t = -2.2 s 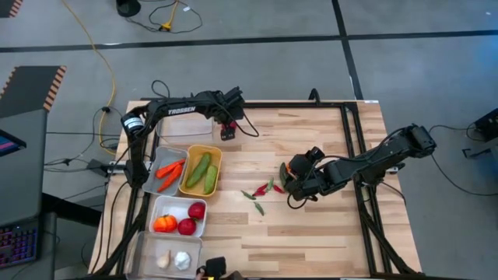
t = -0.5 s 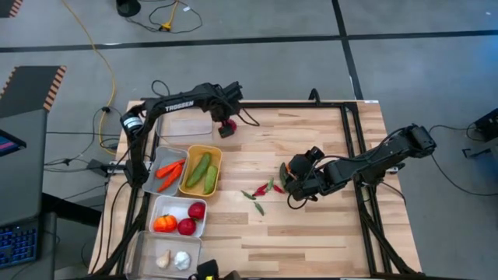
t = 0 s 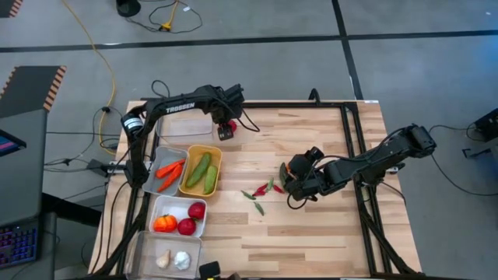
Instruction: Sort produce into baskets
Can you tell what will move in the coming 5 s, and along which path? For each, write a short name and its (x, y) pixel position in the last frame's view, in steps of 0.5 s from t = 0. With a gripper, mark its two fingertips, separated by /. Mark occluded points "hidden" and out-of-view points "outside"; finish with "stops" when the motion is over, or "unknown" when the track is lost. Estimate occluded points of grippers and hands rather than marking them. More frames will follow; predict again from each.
round red produce: (229, 126) (229, 126) (229, 126) (229, 126) (229, 127) (228, 132) (232, 151) (235, 173) (234, 183) stops
robot's left gripper: (225, 121)/(227, 130) (226, 124)/(227, 126) (227, 121)/(228, 122) (227, 114)/(228, 117) (227, 114)/(227, 114) (229, 120)/(229, 120) (233, 140)/(233, 140) (240, 165)/(240, 165) (242, 167)/(240, 175) (248, 161)/(246, 173) (236, 175)/(233, 188)

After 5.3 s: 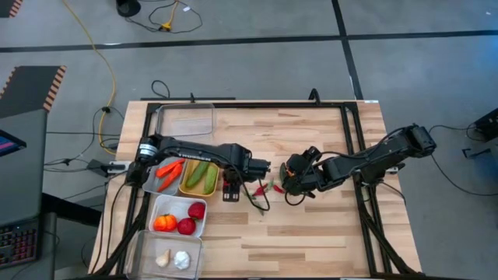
round red produce: (230, 182) (229, 182) (229, 181) (228, 181) (227, 182) (227, 182) (221, 187) (204, 201) (183, 208) (179, 210) (179, 210)
robot's left gripper: (232, 176)/(231, 188) (232, 172)/(232, 185) (233, 170)/(232, 187) (236, 171)/(234, 190) (230, 172)/(227, 190) (231, 173)/(228, 186) (225, 182)/(223, 197) (213, 195)/(210, 211) (181, 200)/(182, 216) (169, 200)/(172, 216) (168, 199)/(172, 219)

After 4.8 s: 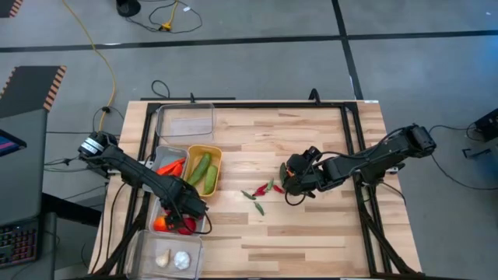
robot's left gripper: (169, 199)/(172, 217) (167, 202)/(169, 223) (190, 184)/(191, 204) (221, 167)/(219, 188) (224, 160)/(222, 181) stops
robot's right gripper: (283, 171)/(295, 156) (288, 169)/(300, 154) (296, 158)/(307, 143) (295, 156)/(306, 141) (292, 165)/(300, 149) (291, 170)/(299, 154) (288, 171)/(298, 155) (289, 172)/(299, 157) (289, 172)/(299, 157) (293, 167)/(305, 154) (293, 175)/(303, 162)

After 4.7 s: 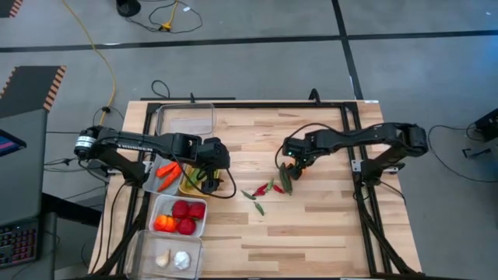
yellow-orange bell pepper: (296, 168) (296, 168) (296, 168) (296, 168) (271, 166) (242, 177) (210, 197) (186, 213) (188, 217) (191, 221) (191, 222)
robot's left gripper: (224, 160)/(223, 180) (224, 160)/(223, 181) (225, 160)/(223, 180) (222, 154)/(221, 175) (210, 142)/(211, 163) (203, 135)/(206, 157) (204, 132)/(206, 154) (205, 132)/(208, 154) (205, 132)/(208, 154) (205, 134)/(208, 156) (206, 136)/(208, 158)
robot's right gripper: (292, 171)/(304, 158) (293, 174)/(303, 162) (293, 172)/(302, 162) (293, 173)/(302, 162) (277, 168)/(286, 157) (238, 185)/(241, 171) (208, 211)/(209, 195) (190, 222)/(190, 205) (190, 224)/(190, 205) (191, 223)/(191, 205) (224, 208)/(224, 186)

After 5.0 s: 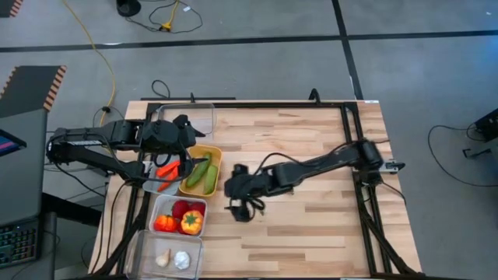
robot's left gripper: (206, 136)/(208, 158) (218, 153)/(218, 173) (243, 180)/(239, 194) (248, 187)/(245, 200) (250, 189)/(247, 200) (249, 191)/(247, 199) (247, 191)/(246, 194) (235, 161)/(235, 162) (206, 120)/(206, 121) (198, 112)/(200, 118) (199, 112)/(201, 119)
robot's right gripper: (224, 208)/(224, 186) (262, 188)/(265, 168) (287, 179)/(295, 162) (290, 183)/(298, 166) (289, 185)/(296, 168) (288, 186)/(296, 169) (287, 190)/(295, 175) (283, 190)/(291, 174) stops

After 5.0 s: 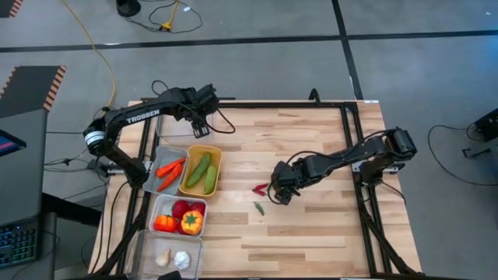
dark green cucumber: hidden hidden hidden hidden hidden (282, 179) (282, 179) (281, 179) (281, 179) (275, 173) (243, 139)
robot's right gripper: (281, 192)/(291, 177) (281, 191)/(292, 179) (283, 191)/(292, 180) (281, 190)/(289, 181) (279, 185)/(283, 180) (279, 185)/(282, 181) (280, 184)/(281, 182) (278, 187)/(284, 179) (280, 188)/(286, 181) (275, 181)/(278, 177) (240, 146)/(243, 142)

